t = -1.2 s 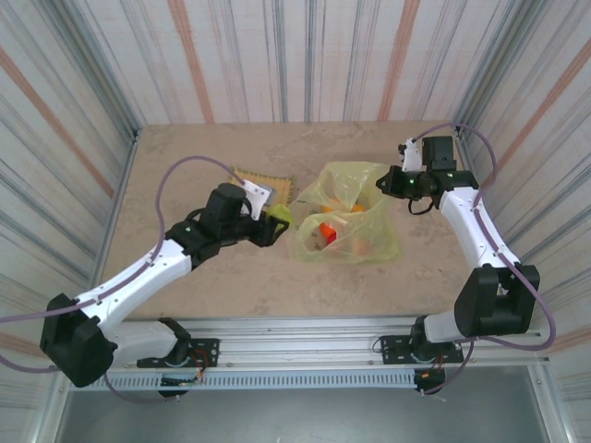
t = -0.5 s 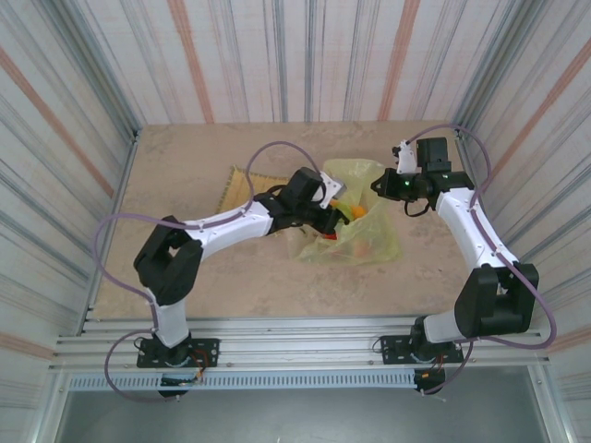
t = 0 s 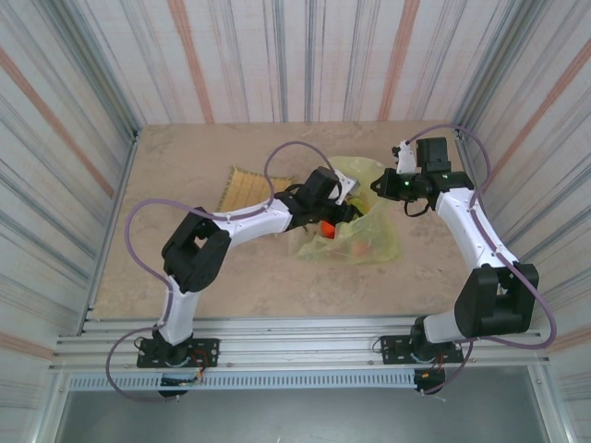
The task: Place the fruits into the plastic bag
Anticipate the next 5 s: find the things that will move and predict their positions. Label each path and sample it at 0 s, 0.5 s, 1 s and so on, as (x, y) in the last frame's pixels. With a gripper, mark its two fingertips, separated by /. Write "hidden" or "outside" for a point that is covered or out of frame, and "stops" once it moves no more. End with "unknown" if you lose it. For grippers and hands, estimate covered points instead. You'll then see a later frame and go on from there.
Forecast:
green pear: (354, 207) (355, 208) (353, 210) (340, 216) (340, 216) (340, 216) (341, 215) (349, 214) (358, 215) hidden hidden
yellow plastic bag: (347, 213) (347, 213) (347, 213) (346, 216) (345, 216) (346, 216) (347, 212) (349, 200) (350, 190) (337, 191) (334, 192)
robot's left gripper: (347, 210)/(361, 218) (350, 212)/(369, 224) (334, 204)/(354, 219) (298, 208)/(319, 222) (267, 215)/(291, 220) (286, 222)/(298, 223) (305, 222)/(305, 222) (323, 203)/(323, 203) (317, 180)/(317, 180) (309, 176)/(312, 176) (295, 170)/(311, 171)
robot's right gripper: (371, 187)/(372, 187) (371, 187)/(372, 187) (372, 187)/(372, 187) (372, 187)/(372, 187) (372, 187)/(372, 187) (372, 187)/(372, 187) (372, 186)/(372, 186) (380, 177)/(380, 177) (383, 172)/(383, 172) (371, 168)/(371, 168) (365, 161)/(374, 164)

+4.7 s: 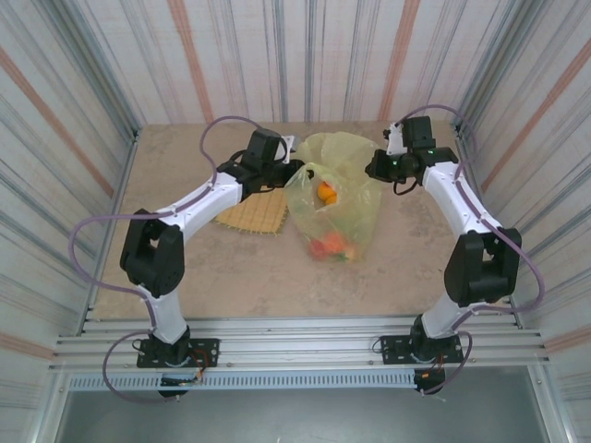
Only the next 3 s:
robot's left gripper: (304, 175)/(312, 174) (272, 169)/(300, 173) (204, 187)/(237, 186) (174, 215)/(206, 212) (176, 208)/(207, 207) (182, 206)/(212, 207) (182, 206)/(212, 207)
robot's right gripper: (366, 170)/(367, 171) (368, 148)/(392, 153) (403, 163)/(438, 172) (402, 211)/(433, 220) (399, 203)/(430, 208) stops

